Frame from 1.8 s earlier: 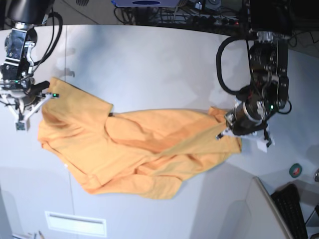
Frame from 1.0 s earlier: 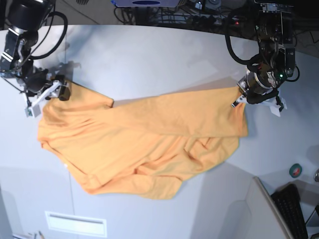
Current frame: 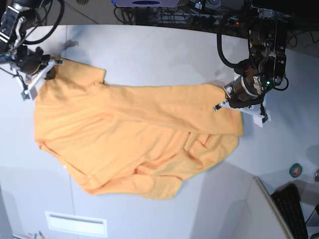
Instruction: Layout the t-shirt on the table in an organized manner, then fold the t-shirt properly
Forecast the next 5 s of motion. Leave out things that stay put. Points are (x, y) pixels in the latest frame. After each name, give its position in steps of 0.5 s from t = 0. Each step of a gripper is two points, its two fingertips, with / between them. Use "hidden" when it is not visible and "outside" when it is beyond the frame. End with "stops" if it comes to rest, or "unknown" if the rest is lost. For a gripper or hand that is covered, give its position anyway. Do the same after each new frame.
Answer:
orange t-shirt: (128, 129) (127, 128) (127, 127) (130, 139) (135, 153) (137, 209) (97, 209) (117, 140) (119, 130) (119, 126) (120, 125)
robot's left gripper: (228, 103)/(228, 103) (233, 88)/(233, 88) (239, 89)/(238, 89) (239, 120)/(238, 121) (224, 206)/(223, 206) outside (220, 236)/(220, 236) (241, 113)/(241, 114) (242, 97)/(241, 97) (241, 87)/(240, 87) (246, 99)/(226, 104)
robot's right gripper: (51, 81)/(51, 81) (41, 80)/(31, 76) (43, 93)/(36, 91) (27, 99)/(27, 99) outside outside outside (23, 94)/(23, 94) (24, 88)/(24, 88) (27, 77)/(15, 74) (30, 73)/(18, 72)

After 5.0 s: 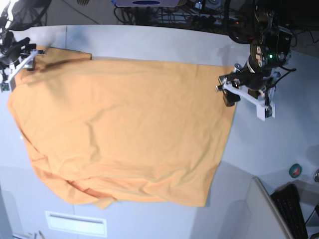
orange t-shirt: (120, 125) (120, 125) (118, 120) (126, 117) (137, 113) (148, 106) (151, 105) (150, 106) (150, 106) (150, 106) (146, 108)
robot's left gripper: (246, 99)/(226, 104) (244, 130)/(244, 130) (242, 126)/(242, 126) (220, 117)/(220, 117) (249, 95)/(249, 95) (254, 109)/(254, 109) (260, 99)/(260, 100) (263, 99)/(263, 99) (257, 112)/(257, 112) (241, 128)/(241, 128) (236, 139)/(236, 139)
robot's right gripper: (30, 73)/(18, 72) (41, 68)/(40, 68) (41, 48)/(41, 48) (29, 100)/(28, 100) (49, 78)/(49, 78) (55, 126)/(55, 126) (77, 131)/(77, 131) (52, 138)/(52, 138) (41, 140)/(41, 140) (56, 109)/(56, 109) (56, 126)/(56, 126)

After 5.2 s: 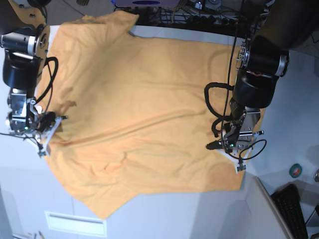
orange t-shirt: (144, 110) (142, 112) (140, 117) (136, 132) (127, 135) stops
robot's left gripper: (233, 146)/(233, 146) (223, 142)/(223, 142) (224, 99)/(224, 99) (221, 132)/(221, 132) (209, 141)/(208, 141) (255, 100)/(255, 100) (257, 77)/(236, 87) (256, 88)/(239, 99) (245, 90)/(244, 91) stops
robot's right gripper: (51, 129)/(51, 129) (34, 115)/(33, 115) (54, 75)/(54, 75) (51, 106)/(51, 106) (42, 110)/(42, 111) (33, 105)/(32, 105) (35, 98)/(22, 92) (34, 91)/(21, 86) (39, 73)/(28, 68) (52, 71)/(40, 66) (55, 71)/(46, 66)

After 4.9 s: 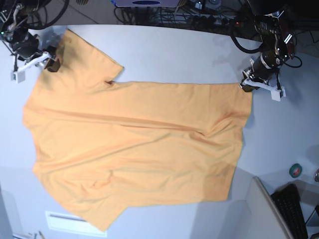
orange t-shirt: (127, 136) (129, 129) (131, 123) (131, 122) (131, 122) (129, 136) (129, 144) (129, 149) stops
robot's left gripper: (246, 89)/(246, 90) (248, 89)/(247, 89) (258, 78)/(258, 79) (258, 66)/(257, 66) (259, 65)/(258, 65) (258, 99)/(257, 100) (258, 117)/(257, 117) (253, 128)/(252, 129) (246, 134)/(245, 135) (247, 135)/(246, 135) (277, 131)/(252, 145)
robot's right gripper: (55, 71)/(44, 66) (52, 66)/(52, 66) (41, 56)/(41, 56) (37, 52)/(37, 52) (33, 55)/(33, 55) (28, 95)/(28, 95) (30, 120)/(29, 120) (29, 136)/(29, 136) (36, 137)/(36, 137) (36, 137)/(36, 137) (26, 129)/(13, 125)

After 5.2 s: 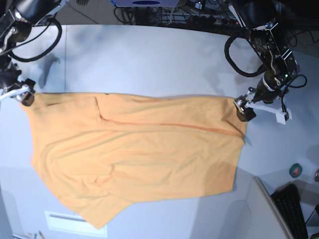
orange t-shirt: (129, 149) (129, 149) (129, 149) (127, 147) (125, 141) (134, 125) (135, 107) (135, 105) (135, 102) stops
robot's left gripper: (265, 106)/(243, 121) (254, 102)/(235, 118) (240, 107)/(240, 107) (242, 104)/(242, 104) (246, 104)/(246, 104) (254, 76)/(254, 77) (260, 65)/(259, 66) (260, 59)/(259, 59) (270, 53)/(261, 63) (301, 68)/(295, 75) (273, 86)/(273, 86)
robot's right gripper: (26, 108)/(15, 101) (31, 89)/(25, 78) (28, 107)/(25, 96) (23, 98)/(23, 97) (12, 98)/(12, 97) (21, 76)/(21, 75) (22, 55)/(21, 54) (24, 49)/(24, 49) (26, 52)/(19, 44) (5, 90)/outside (31, 131)/(21, 126)

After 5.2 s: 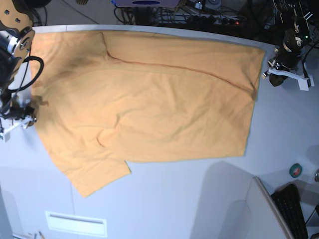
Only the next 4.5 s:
robot's left gripper: (274, 86)/(274, 86) (273, 85)/(273, 85) (273, 85)/(273, 85) (273, 85)/(273, 85) (274, 85)/(274, 85) (274, 85)/(274, 85) (274, 85)/(274, 85) (272, 91)/(272, 91) (256, 130)/(248, 133) (253, 128)/(243, 133)
robot's right gripper: (30, 126)/(21, 121) (27, 125)/(27, 125) (29, 109)/(29, 109) (32, 100)/(32, 100) (50, 158)/(34, 148) (59, 147)/(52, 144) (49, 145)/(49, 145) (43, 156)/(43, 156) stops

